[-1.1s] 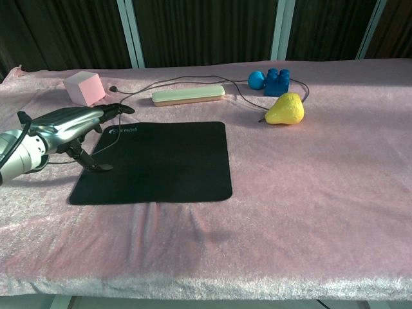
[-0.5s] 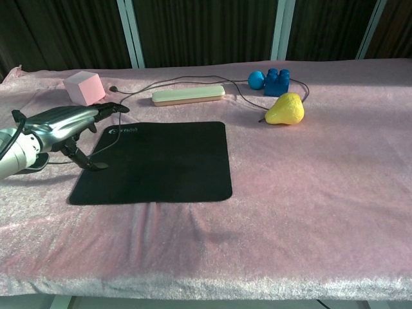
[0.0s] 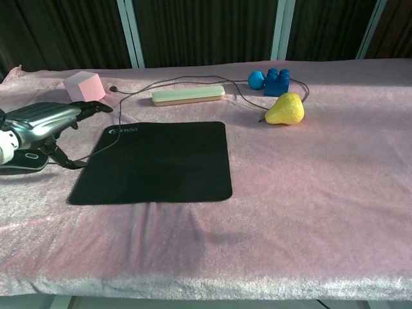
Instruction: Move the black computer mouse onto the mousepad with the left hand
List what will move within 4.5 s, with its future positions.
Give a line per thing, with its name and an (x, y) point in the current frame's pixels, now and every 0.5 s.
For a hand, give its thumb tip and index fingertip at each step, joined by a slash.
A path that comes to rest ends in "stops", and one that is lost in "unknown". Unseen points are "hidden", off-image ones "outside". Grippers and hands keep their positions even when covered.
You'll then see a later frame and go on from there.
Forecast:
black computer mouse: (21, 160) (21, 160) (21, 160) (20, 160) (22, 158) (39, 153) (102, 137) (149, 139) (166, 154) (169, 156)
left robot hand: (86, 165)/(112, 110) (50, 169)/(80, 116) (18, 173)/(59, 123) (4, 174)/(43, 129) (15, 170)/(37, 141) (33, 166)/(49, 141) (96, 153)/(110, 125) (144, 155)/(157, 126) (158, 169)/(173, 130) (154, 167)/(176, 115)

